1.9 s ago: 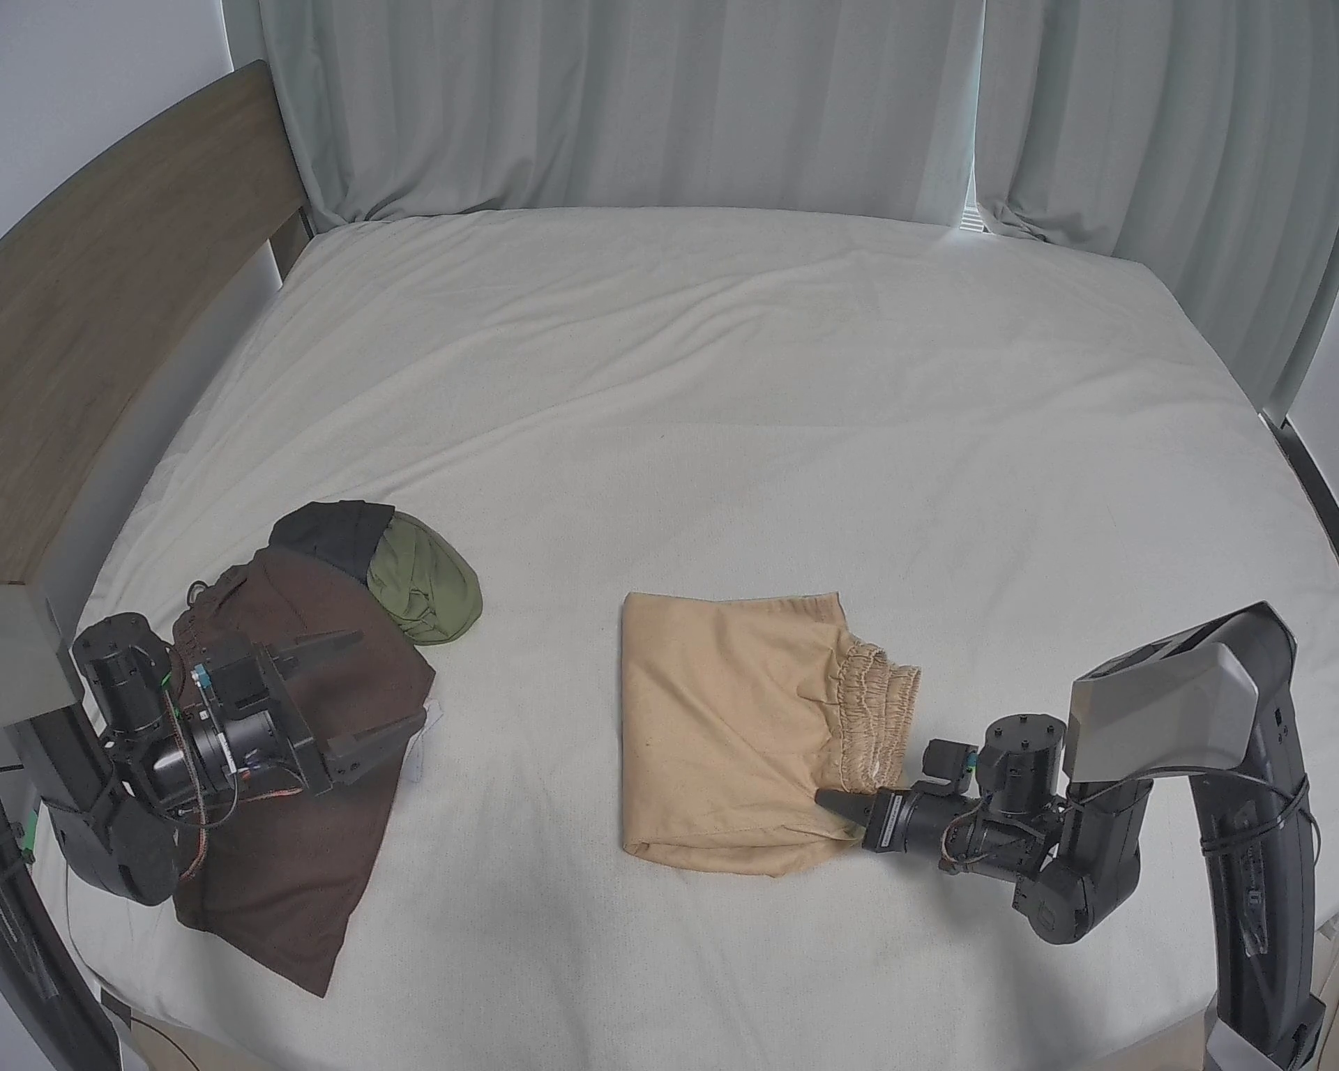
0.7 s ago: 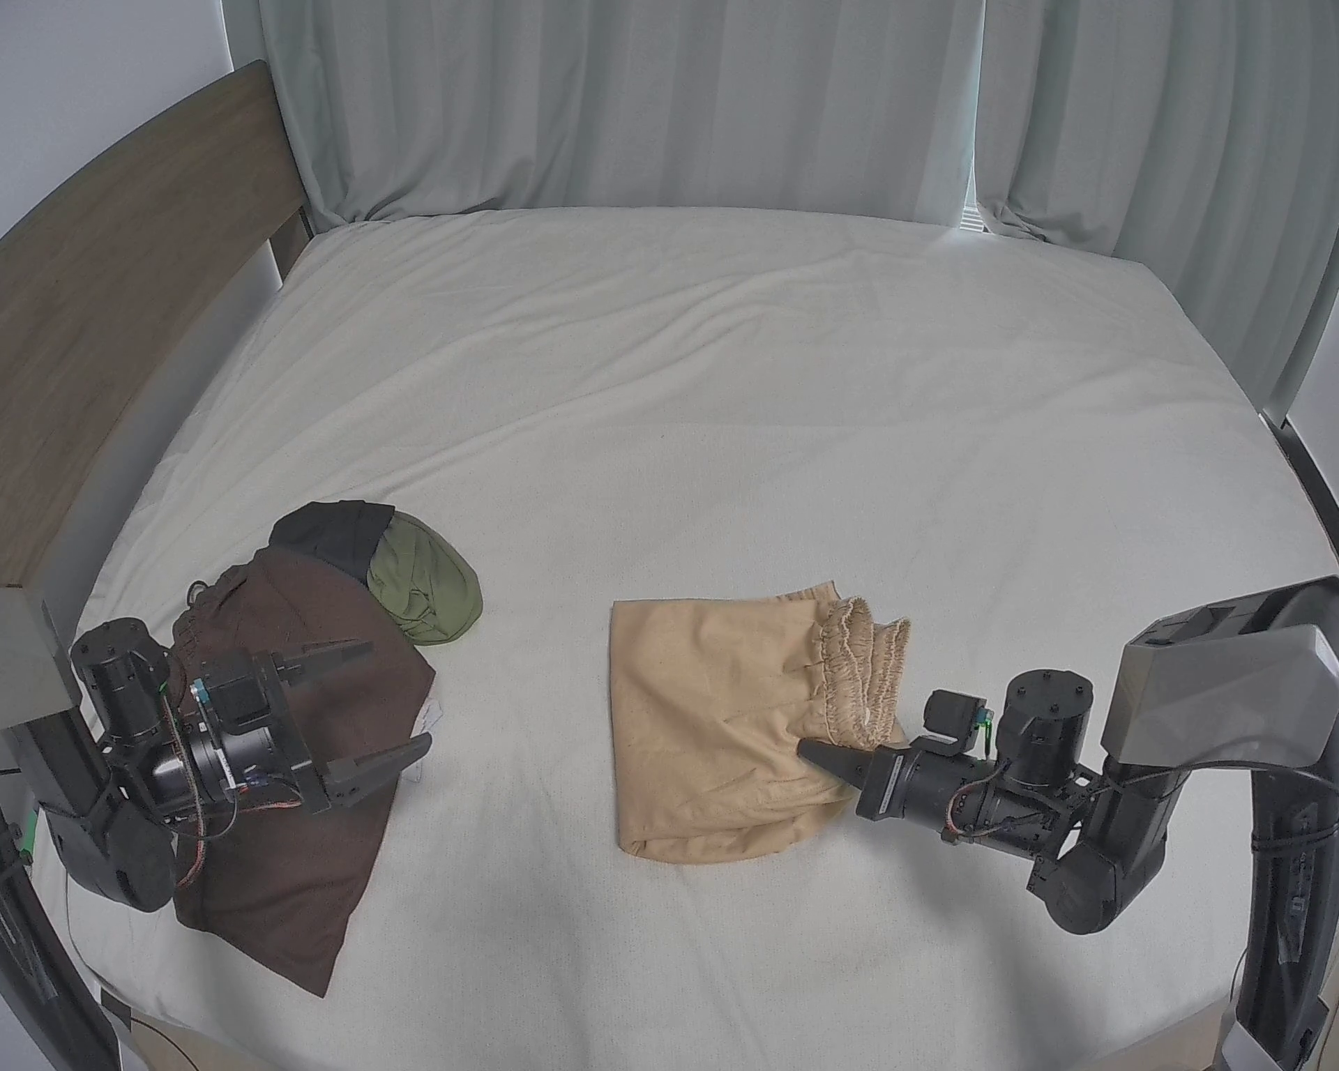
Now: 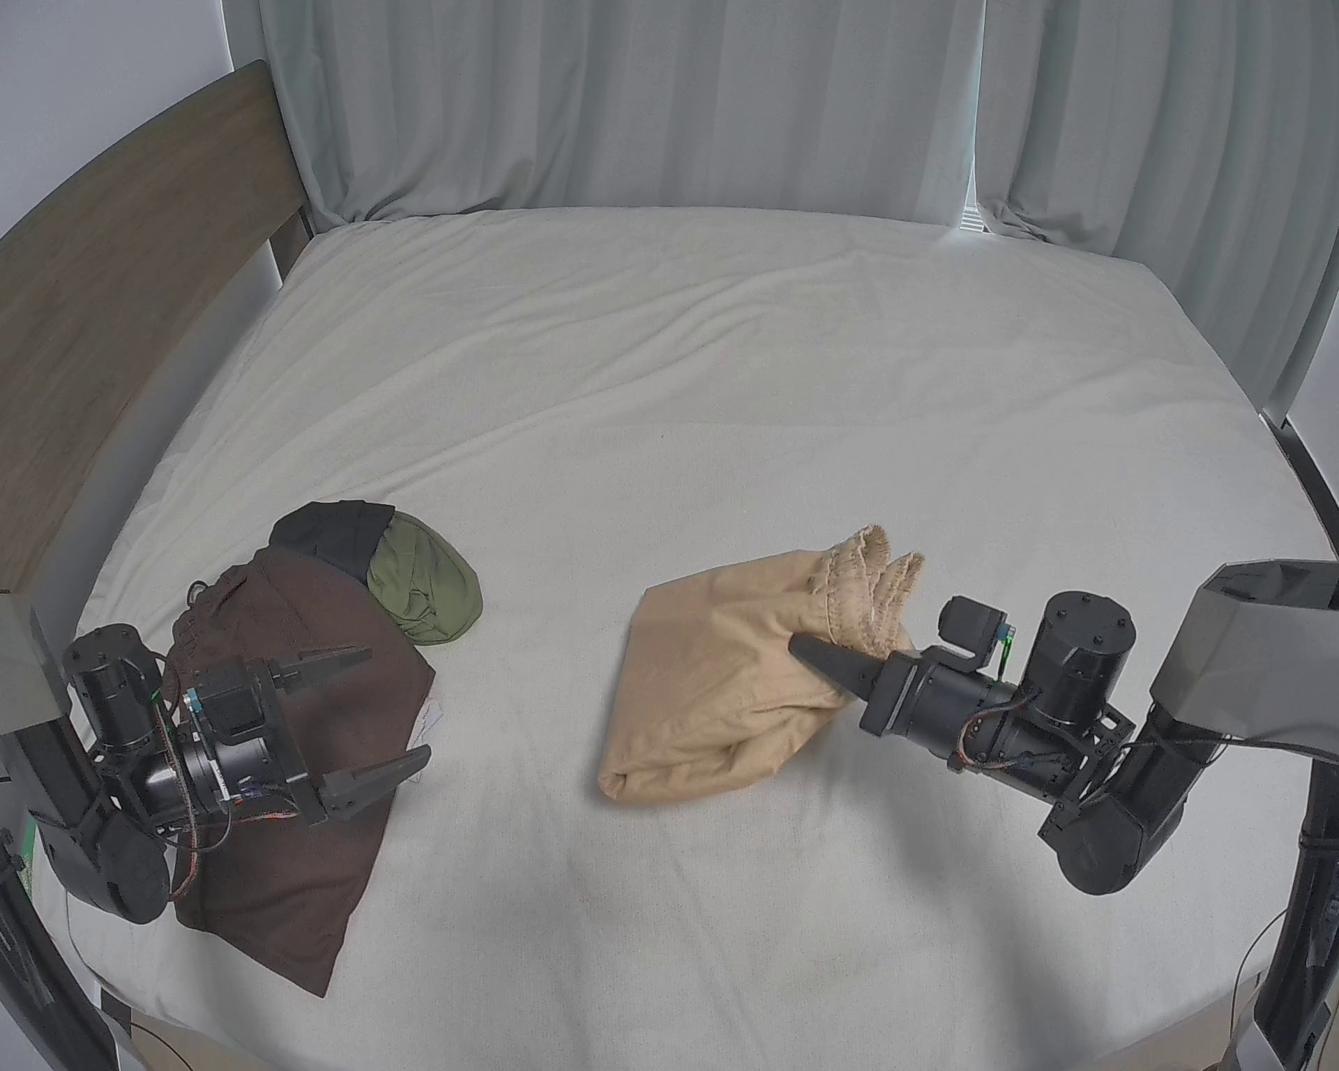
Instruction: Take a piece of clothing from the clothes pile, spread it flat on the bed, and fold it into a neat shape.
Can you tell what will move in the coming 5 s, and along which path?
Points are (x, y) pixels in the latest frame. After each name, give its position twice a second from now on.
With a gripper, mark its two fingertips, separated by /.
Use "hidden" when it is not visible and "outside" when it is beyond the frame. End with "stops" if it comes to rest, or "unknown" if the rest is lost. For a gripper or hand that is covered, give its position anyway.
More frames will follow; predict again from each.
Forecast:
folded tan shorts: (741, 667) (739, 613) (719, 569) (713, 558) (711, 556) (708, 553) (695, 475) (695, 544) (707, 588) (711, 590) (716, 595)
robot's left gripper: (371, 655)/(425, 751) (371, 657)/(425, 752) (372, 660)/(426, 756) (373, 666)/(427, 762) (374, 671)/(427, 766) (375, 673)/(428, 769) (380, 685)/(433, 781) (382, 689)/(435, 786) stops
robot's right gripper: (795, 636)/(807, 636) (782, 561)/(792, 563) (756, 513)/(765, 514) (740, 474)/(749, 479) (746, 536)/(755, 540) (743, 512)/(753, 516) (730, 420)/(738, 425) (735, 506)/(743, 511) (759, 611)/(768, 615) (763, 619)/(780, 627) (756, 655)/(802, 673)

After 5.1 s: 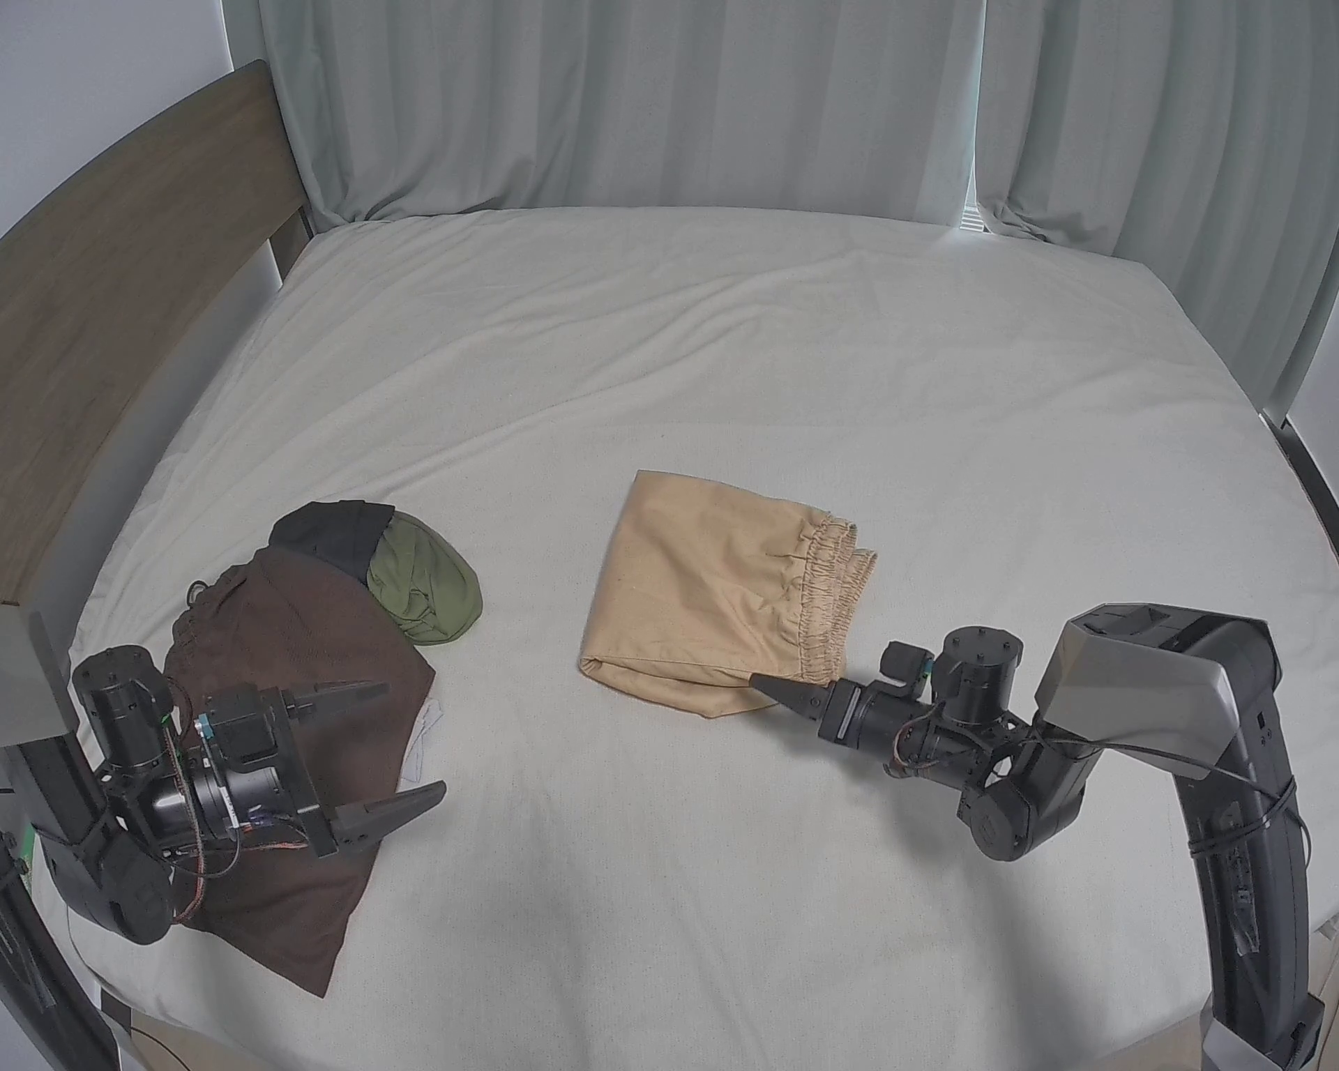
robot's left gripper: (389, 690)/(441, 788) (387, 683)/(440, 782) (388, 683)/(440, 782) (388, 687)/(440, 786) (389, 690)/(441, 788) (391, 689)/(443, 789) (409, 705)/(460, 811) (431, 757)/(479, 876) (441, 778)/(485, 929) (364, 723)/(420, 906) (306, 772)/(367, 980)
robot's right gripper: (755, 678)/(804, 694) (709, 763)/(767, 760) (710, 597)/(753, 613) (780, 532)/(817, 555) (787, 580)/(827, 597) (790, 562)/(834, 571) (809, 634)/(869, 597) (904, 671)/(971, 612) (1094, 641)/(1155, 587) (1179, 683)/(1235, 610) (1233, 828)/(1286, 726)

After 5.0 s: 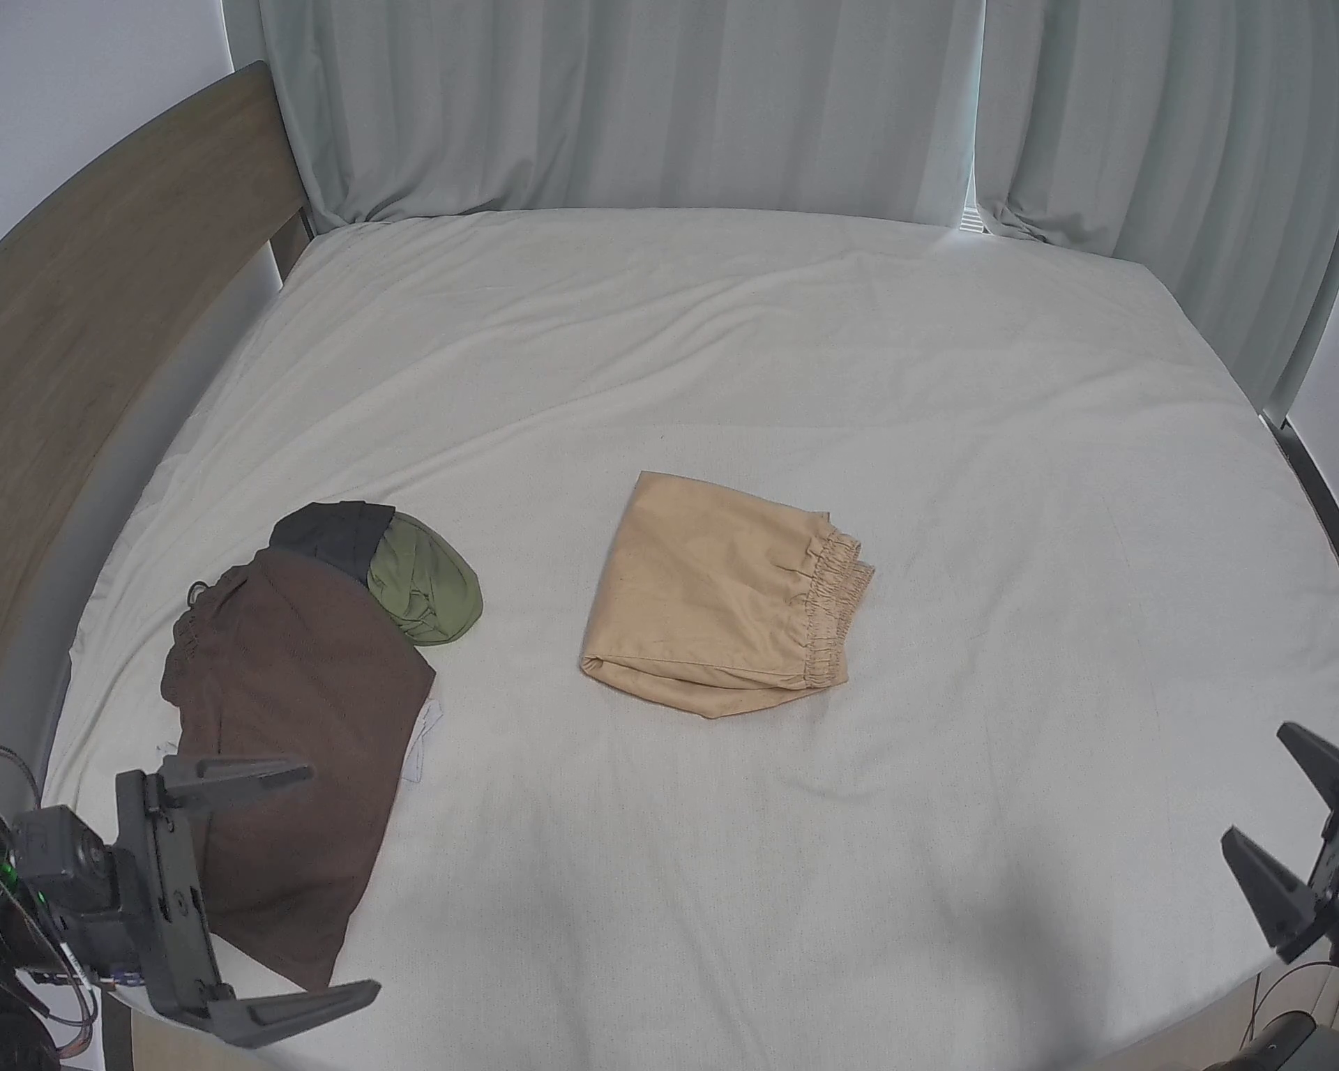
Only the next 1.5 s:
robot's left gripper: (306, 772)/(367, 980) (242, 937)/outside (102, 905)/outside (78, 890)/(175, 961)
robot's right gripper: (1233, 828)/(1286, 726) (1240, 934)/(1304, 829) (1263, 888)/(1330, 831) (1256, 900)/(1328, 847)

